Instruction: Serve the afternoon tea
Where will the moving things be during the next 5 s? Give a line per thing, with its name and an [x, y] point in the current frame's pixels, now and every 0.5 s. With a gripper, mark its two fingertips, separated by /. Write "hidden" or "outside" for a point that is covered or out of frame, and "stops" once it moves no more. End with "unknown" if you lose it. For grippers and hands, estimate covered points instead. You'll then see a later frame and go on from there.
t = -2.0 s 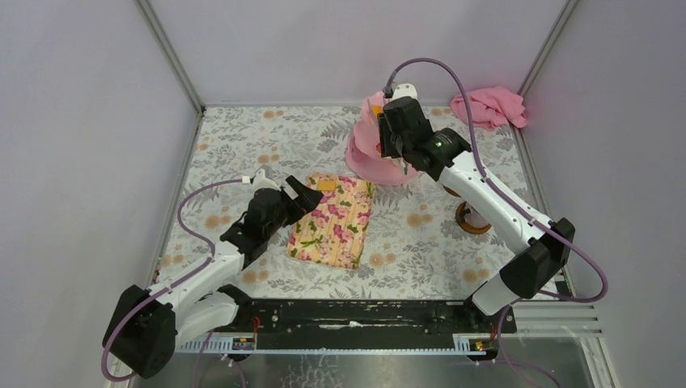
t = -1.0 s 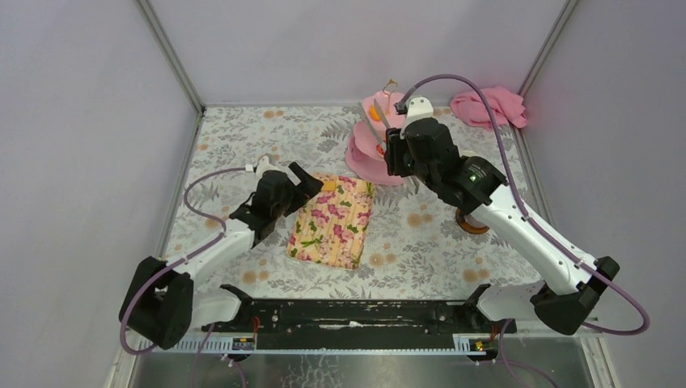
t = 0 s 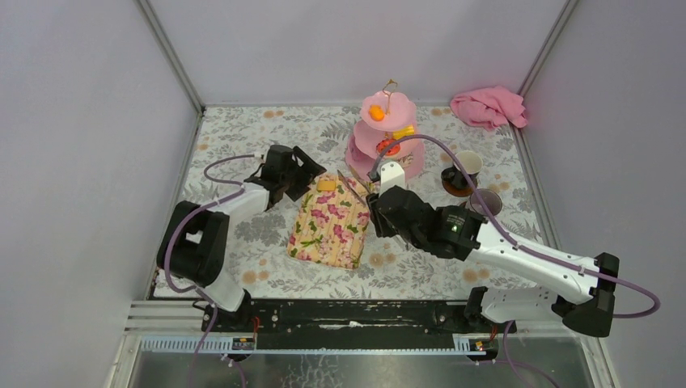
floral tray: [331, 221] [331, 221] [331, 221] [331, 220] [330, 220] [330, 220] [330, 220] [330, 223] [330, 231] [331, 241] [331, 241]
yellow rectangular biscuit: [326, 185] [326, 185] [326, 185] [325, 185] [324, 185] [324, 184] [323, 185] [323, 188] [323, 195] [325, 204] [325, 205]
metal serving tongs: [374, 206] [375, 211] [375, 216] [376, 218] [377, 220] [378, 221] [378, 221] [379, 221] [380, 223] [382, 226] [384, 230]
left gripper: [325, 170]/[299, 148] [318, 179]/[312, 160] [312, 187]/[325, 172] [310, 188]/[325, 176] [308, 189]/[325, 179] [307, 187]/[325, 180] [310, 183]/[331, 178] [311, 187]/[332, 185] [311, 194]/[332, 191] [313, 203]/[334, 200] [311, 205]/[332, 202]
right gripper: [371, 211]/[381, 204] [372, 217]/[382, 209] [374, 223]/[384, 215] [376, 226]/[386, 218] [378, 229]/[388, 221] [379, 232]/[389, 223] [379, 232]/[389, 223] [379, 232]/[389, 223] [380, 233]/[390, 224] [380, 236]/[391, 227] [383, 240]/[393, 231]

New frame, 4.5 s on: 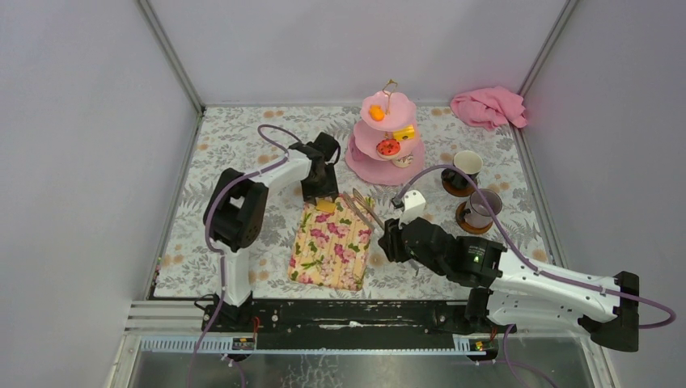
yellow rectangular biscuit: [325, 205] [325, 205] [325, 206] [326, 205] [329, 205] hidden hidden hidden [345, 210] stops
metal serving tongs: [382, 226] [384, 230] [387, 235] [384, 239] [378, 244] [377, 247] [376, 249] [377, 247] [378, 246] [376, 240] [373, 235]
left gripper: [313, 204]/[334, 200] [311, 205]/[332, 202] [309, 207]/[330, 204] [311, 207]/[330, 204] [316, 207]/[332, 204] [323, 212]/[339, 211] [330, 219]/[347, 221] [328, 210]/[345, 210] [326, 199]/[342, 198] [328, 207]/[343, 205] [330, 216]/[344, 213]
right gripper: [381, 236]/[391, 227] [383, 240]/[393, 231] [386, 244]/[396, 236] [383, 247]/[391, 238] [377, 250]/[385, 241] [376, 252]/[384, 243] [376, 254]/[384, 244] [375, 252]/[384, 243] [374, 250]/[384, 242] [371, 244]/[381, 237] [368, 238]/[379, 232]

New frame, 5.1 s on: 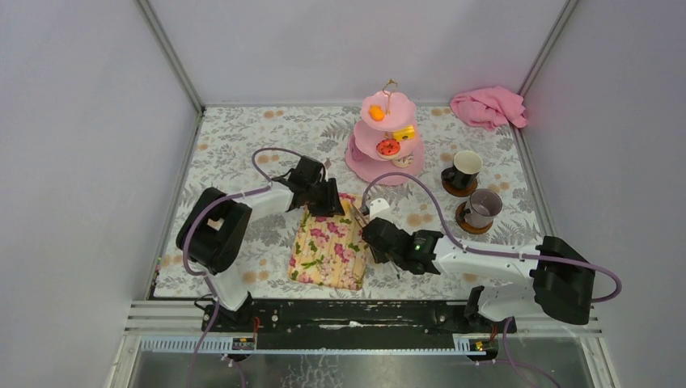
left gripper: [330, 217]/[344, 213] [329, 215]/[343, 212] [328, 214]/[342, 211] [330, 208]/[344, 204] [324, 199]/[338, 194] [321, 197]/[335, 191] [320, 198]/[334, 193] stops
right gripper: [367, 237]/[377, 230] [366, 233]/[376, 227] [364, 229]/[375, 223] [364, 225]/[375, 218] [368, 228]/[377, 220] [370, 238]/[379, 228] [369, 244]/[378, 235] [365, 243]/[374, 233] [359, 238]/[369, 229] [354, 232]/[364, 225] [354, 230]/[362, 225]

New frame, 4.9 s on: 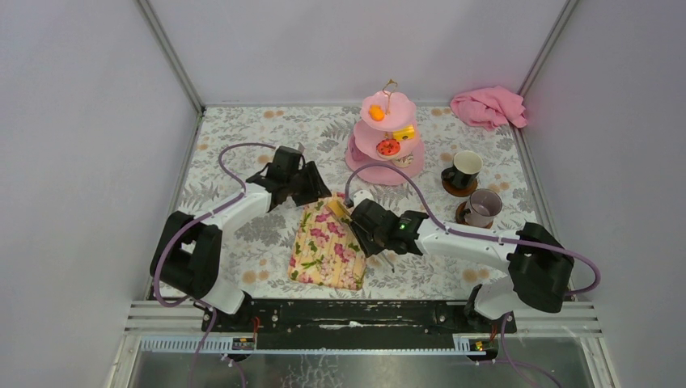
yellow rectangular biscuit: [338, 209] [339, 208] [340, 205] [341, 179] [356, 137] [381, 114] [398, 109] stops
metal serving tongs: [360, 232] [362, 229] [364, 226] [367, 205] [380, 173] [397, 153] [407, 147] [410, 143] [412, 139] [408, 136] [405, 135]
left gripper: [317, 200]/[331, 195] [312, 200]/[326, 193] [308, 201]/[321, 194] [304, 205]/[317, 198] stops
right gripper: [354, 230]/[361, 225] [355, 228]/[363, 223] [357, 225]/[365, 220] [363, 206]/[371, 201] [378, 179]/[386, 174] [395, 161]/[403, 157] [403, 149]/[412, 147] [405, 143]/[414, 141] [407, 138]/[416, 136] [403, 137]/[413, 134] [401, 136]/[412, 133]

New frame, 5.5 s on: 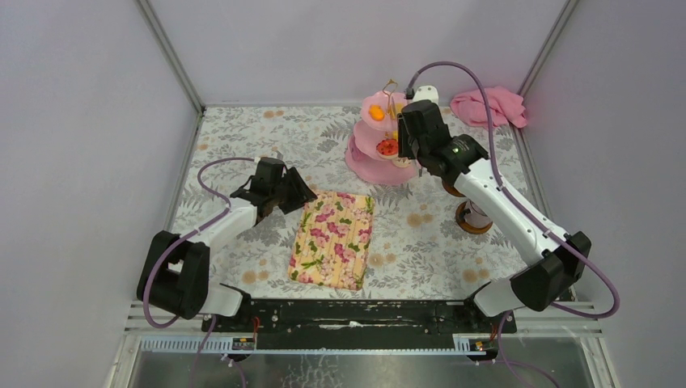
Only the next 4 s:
metal serving tongs: [405, 135] [426, 146] [420, 182] [380, 224] [352, 245] [347, 246] stops
left gripper: [303, 205]/[316, 197] [303, 203]/[316, 195] [301, 210]/[314, 202] [298, 212]/[311, 204] [294, 213]/[306, 205] [291, 212]/[303, 204] [289, 211]/[300, 202] [285, 185]/[289, 172] [284, 175]/[283, 159]
right gripper: [401, 136]/[413, 133] [421, 151]/[434, 148] [416, 188]/[428, 184] [372, 225]/[383, 220] [342, 244]/[354, 240] [336, 249]/[350, 244] [327, 242]/[357, 231] [348, 198]/[399, 186] [456, 152]/[513, 173]

